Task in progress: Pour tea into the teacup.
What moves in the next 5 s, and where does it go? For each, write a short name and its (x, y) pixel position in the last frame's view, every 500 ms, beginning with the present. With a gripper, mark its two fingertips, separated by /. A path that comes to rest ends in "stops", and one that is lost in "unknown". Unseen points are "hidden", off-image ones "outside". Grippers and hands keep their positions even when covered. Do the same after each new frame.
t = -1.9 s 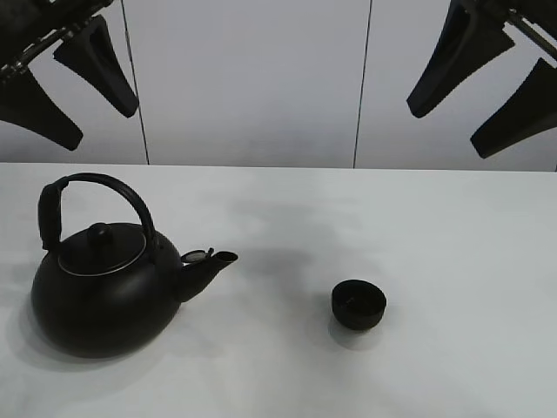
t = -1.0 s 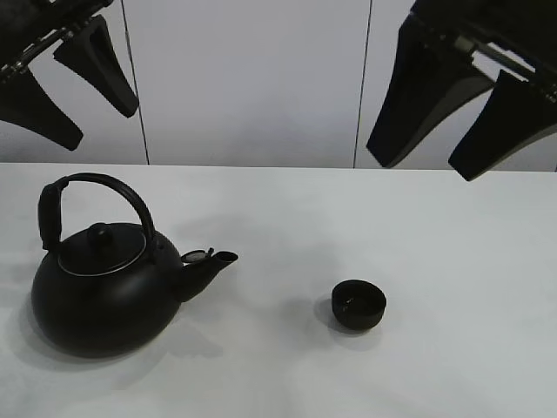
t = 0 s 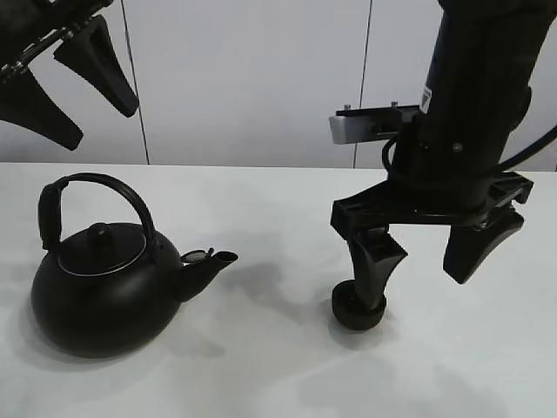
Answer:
small black teacup: (359, 305) (359, 305) (359, 305) (359, 305) (359, 305) (366, 293) (319, 235) (275, 255) (276, 269) (276, 273) (275, 273)
right gripper: (370, 307)/(458, 280) (357, 313)/(444, 286) (343, 316)/(428, 291) (335, 324)/(418, 300) (342, 331)/(413, 310) (350, 318)/(404, 304) (298, 253)/(352, 251) (253, 276)/(307, 271) (255, 289)/(307, 286) (254, 288)/(308, 284) (249, 260)/(305, 255)

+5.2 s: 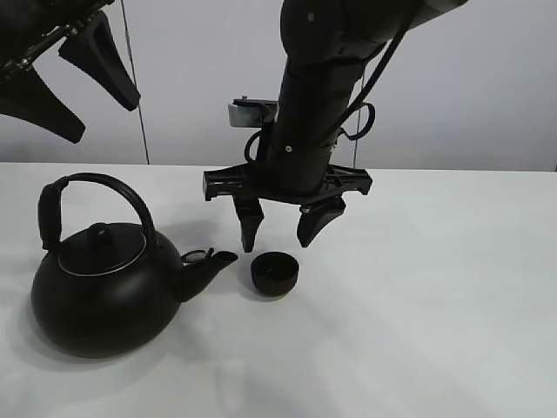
left gripper: (135, 105)/(78, 138) (135, 105)/(78, 138) (135, 105)/(78, 138) (135, 105)/(78, 138) (135, 105)/(78, 138) (135, 105)/(78, 138) (135, 105)/(78, 138) (135, 104)/(79, 136) (137, 100)/(80, 132) (140, 66)/(69, 97) outside
right gripper: (248, 251)/(304, 246) (358, 169)/(412, 156) outside outside outside outside outside outside outside outside outside

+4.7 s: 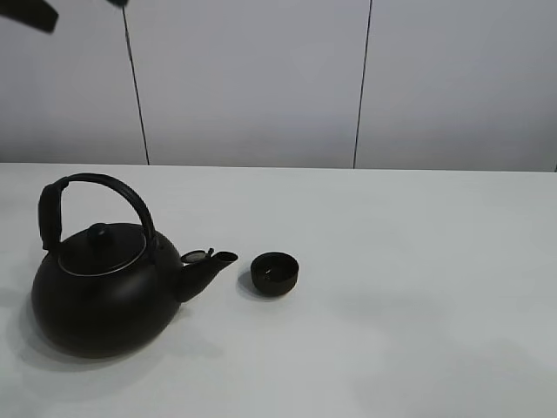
black teapot: (113, 277) (113, 277) (113, 277) (113, 277) (113, 277) (113, 277) (113, 277) (113, 277) (112, 277) (109, 275) (121, 251)
left gripper: (123, 3)/(53, 25) outside outside outside outside (58, 198)/(25, 232) (73, 210)/(51, 245) (76, 211)/(61, 248) (78, 212)/(70, 252) (73, 212)/(67, 253) (86, 189)/(81, 222)

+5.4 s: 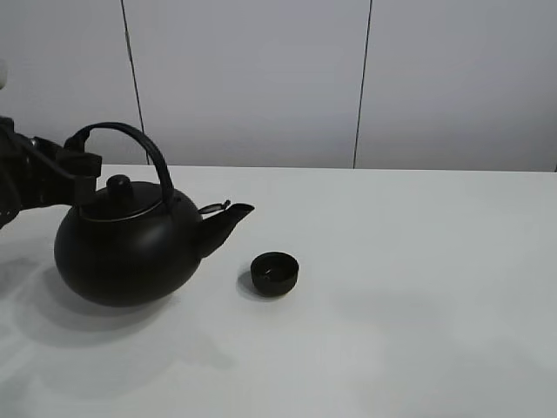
black teapot: (134, 227) (147, 202) (148, 201) (144, 203) (144, 210) (143, 216) (147, 215) (153, 209) (161, 217) (161, 224) (157, 226)
left gripper: (100, 165)/(94, 191) (118, 139)/(110, 163) (119, 137)/(113, 161) (112, 141)/(114, 161) (112, 148)/(119, 168) (112, 155)/(123, 175) (116, 154)/(129, 176) (123, 147)/(135, 173) (135, 155)/(146, 184) (138, 159)/(146, 194) (137, 160)/(144, 197)

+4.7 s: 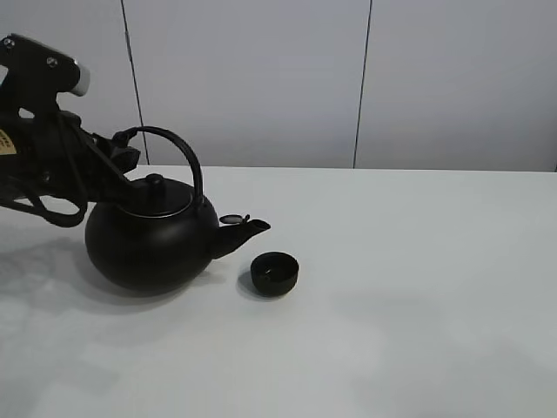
black teapot: (159, 226) (156, 226) (153, 226) (151, 225) (151, 222) (151, 219) stops

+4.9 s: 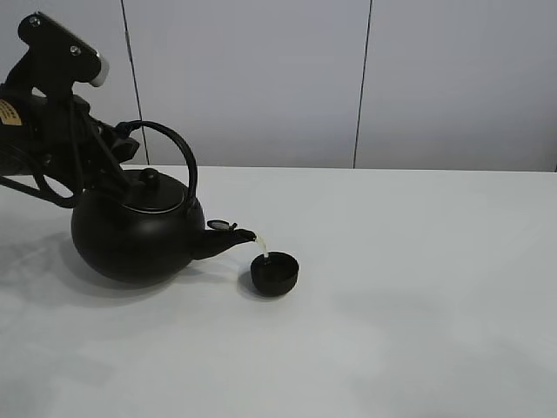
black teapot: (147, 217) (151, 220) (152, 224) (132, 232) (111, 240) (107, 247) (104, 255) stops
left gripper: (136, 150)/(138, 191) (128, 156)/(134, 188) (119, 163)/(128, 186) (99, 170)/(107, 198) (80, 178)/(86, 209) (77, 184)/(79, 219) (75, 188)/(70, 226) (63, 197)/(53, 235) (34, 202)/(27, 237) (20, 162)/(10, 191) (16, 99)/(2, 125)

